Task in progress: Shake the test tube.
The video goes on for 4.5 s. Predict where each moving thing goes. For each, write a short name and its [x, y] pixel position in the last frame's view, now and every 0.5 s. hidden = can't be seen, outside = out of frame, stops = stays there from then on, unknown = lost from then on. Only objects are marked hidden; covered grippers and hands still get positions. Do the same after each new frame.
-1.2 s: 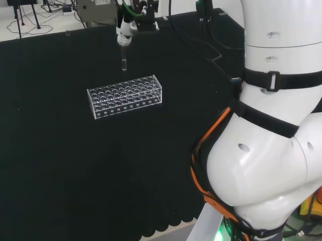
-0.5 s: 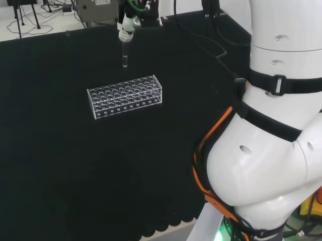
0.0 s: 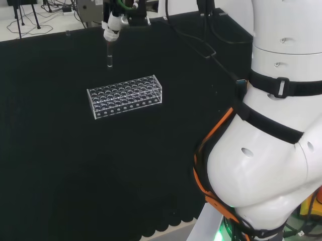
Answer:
clear glass test tube: [110, 51] [122, 48] [145, 42] [150, 41] [138, 43] [126, 46] [120, 48] [125, 49] [130, 49] [133, 50]
robot's hand: [116, 34] [122, 31] [152, 26] [158, 24] [135, 28] [117, 32] [134, 31] [161, 27] [151, 29] [132, 34]

